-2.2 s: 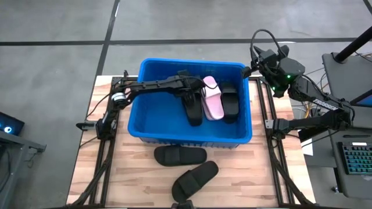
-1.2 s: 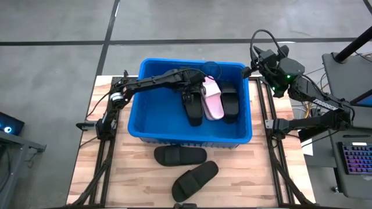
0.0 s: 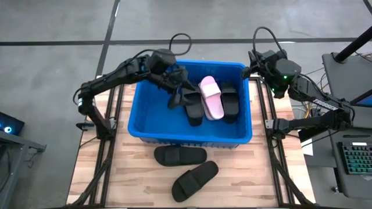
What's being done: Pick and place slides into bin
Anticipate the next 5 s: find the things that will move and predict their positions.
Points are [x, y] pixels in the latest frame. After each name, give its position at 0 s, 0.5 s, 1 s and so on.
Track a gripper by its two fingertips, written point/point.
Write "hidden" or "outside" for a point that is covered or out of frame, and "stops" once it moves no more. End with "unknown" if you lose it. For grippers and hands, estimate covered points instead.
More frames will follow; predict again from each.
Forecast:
left gripper: [196, 91]/[191, 105] [192, 107]/[183, 127] [192, 121]/[182, 142] [191, 126]/[182, 146] [185, 129]/[178, 150] [178, 138]/[171, 157] [177, 146]/[168, 161] [179, 151]/[169, 164] [182, 154]/[172, 167] stops
right gripper: [249, 65]/[251, 67] [236, 67]/[237, 69] [233, 71]/[234, 73] [233, 71]/[233, 73] [232, 72]/[232, 74] [226, 75]/[227, 77] [224, 77]/[224, 79] [225, 79]/[225, 81] stops

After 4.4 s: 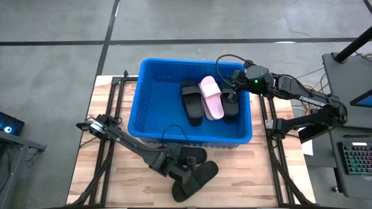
black slide sandal: [180, 156] [180, 156] [180, 156] [179, 156] [176, 156] [172, 156] [169, 158] [175, 155] [185, 140] [185, 127] [177, 113]
left gripper: [183, 157]/[173, 171] [181, 157]/[172, 170] [178, 156]/[172, 166] [176, 156]/[172, 162] [173, 156]/[170, 160] [170, 155]/[168, 159] [169, 154]/[166, 158] [174, 149]/[171, 152] [181, 137]/[179, 140] [182, 127]/[180, 130] [176, 115]/[174, 118]
right gripper: [226, 80]/[227, 82] [226, 80]/[227, 82] [226, 80]/[227, 82] [226, 80]/[227, 82] [226, 80]/[227, 82] [226, 80]/[227, 82] [226, 80]/[227, 82] [225, 81]/[226, 83] [224, 84]/[224, 86] [225, 81]/[225, 83] [229, 68]/[228, 70]

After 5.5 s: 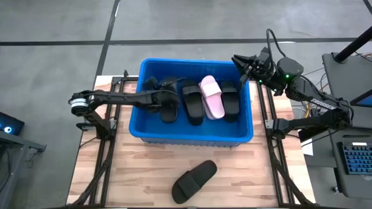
left gripper: [170, 103]/[169, 107] [171, 103]/[170, 106] [172, 102]/[171, 105] [173, 102]/[171, 106] [174, 100]/[172, 107] [177, 96]/[172, 106] [182, 103]/[174, 115] [188, 116]/[178, 129] [194, 133]/[185, 146] [200, 160]/[198, 171] [202, 174]/[193, 183]
right gripper: [234, 55]/[231, 58] [234, 55]/[232, 58] [234, 55]/[232, 58] [234, 55]/[232, 57] [234, 55]/[232, 57] [234, 55]/[232, 57] [234, 56]/[231, 59] [233, 58]/[231, 61] [233, 62]/[231, 65] [233, 72]/[233, 74] [234, 75]/[233, 78]

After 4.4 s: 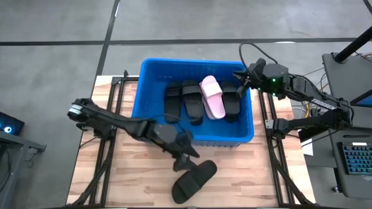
black slide sandal: [194, 182] [194, 182] [194, 182] [194, 182] [194, 181] [196, 180] [197, 178] [199, 175] [199, 175] [205, 171] [206, 169]
left gripper: [199, 157]/[198, 168] [203, 173]/[195, 182] [199, 177]/[187, 185] [193, 181]/[185, 189] [186, 182]/[192, 192] [186, 181]/[192, 189] [187, 179]/[192, 187] [189, 177]/[194, 184] [191, 177]/[194, 182] [196, 172]/[198, 176] [197, 169]/[199, 174]
right gripper: [233, 71]/[233, 74] [234, 75]/[233, 77] [234, 76]/[233, 79] [233, 79]/[232, 81] stops

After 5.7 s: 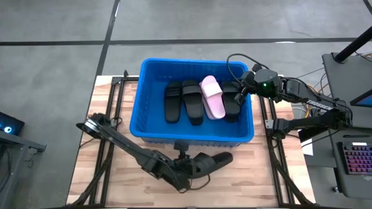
black slide sandal: [207, 165] [216, 160] [224, 153] [215, 130] [204, 109] [192, 90] [182, 84] [175, 86] [172, 94] [174, 99] [174, 98]
left gripper: [198, 165]/[199, 170] [202, 157]/[202, 162] [204, 147]/[203, 152] [197, 131]/[198, 136] [189, 115]/[192, 118] [182, 99]/[185, 101] [176, 93]/[179, 95] [170, 94]/[173, 96] [168, 101]/[171, 103] [170, 106]/[174, 107] [171, 105]/[175, 107]

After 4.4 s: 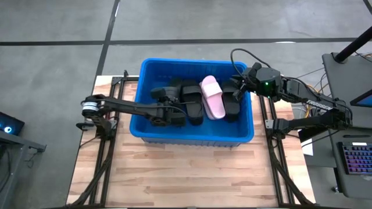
left gripper: [170, 106]/[174, 107] [171, 106]/[175, 107] [169, 105]/[177, 107] [166, 104]/[178, 107] [172, 101]/[180, 109] [184, 97]/[184, 107] [174, 97]/[174, 100] [148, 95]/[148, 97] [129, 95]/[129, 96] stops
right gripper: [231, 76]/[230, 78] [231, 76]/[230, 78] [231, 76]/[230, 78] [231, 76]/[230, 78] [231, 76]/[230, 78] [231, 76]/[230, 78] [229, 71]/[227, 73] [230, 66]/[228, 68] [233, 67]/[231, 70] [245, 78]/[244, 81] [246, 92]/[246, 94]

